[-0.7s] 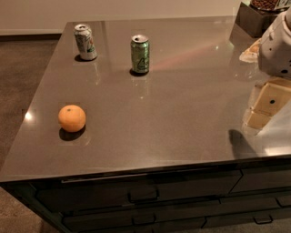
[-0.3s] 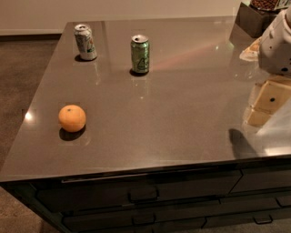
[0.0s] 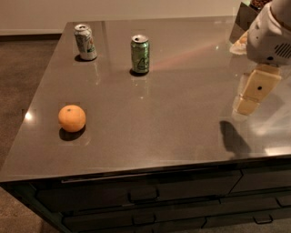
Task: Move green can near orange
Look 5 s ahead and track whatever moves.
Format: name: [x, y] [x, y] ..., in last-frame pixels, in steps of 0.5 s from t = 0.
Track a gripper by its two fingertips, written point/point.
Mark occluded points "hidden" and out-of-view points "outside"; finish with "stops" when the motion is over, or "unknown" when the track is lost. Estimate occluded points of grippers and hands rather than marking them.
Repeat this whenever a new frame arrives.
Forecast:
green soda can: [140, 55] [140, 55] [140, 55] [140, 55] [140, 55] [140, 55] [140, 55] [140, 55] [139, 55] [135, 56] [128, 60]
robot gripper: [238, 118]/[231, 50] [216, 95]/[217, 40] [194, 81]/[203, 35] [172, 72]/[187, 33] [150, 62]/[172, 31] [135, 61]/[159, 31] [126, 58]/[152, 32] [122, 57]/[148, 32] [126, 55]/[143, 37] [128, 55]/[135, 42] [123, 59]/[128, 44]

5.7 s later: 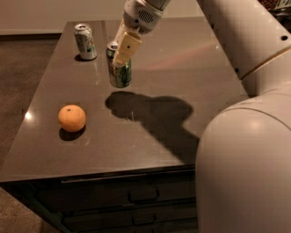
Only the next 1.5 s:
green soda can: [119, 65] [114, 77] [110, 89] [106, 96]
robot gripper: [117, 65]/[118, 46] [114, 77]/[110, 58] [110, 89]/[103, 71] [108, 96]/[98, 79]

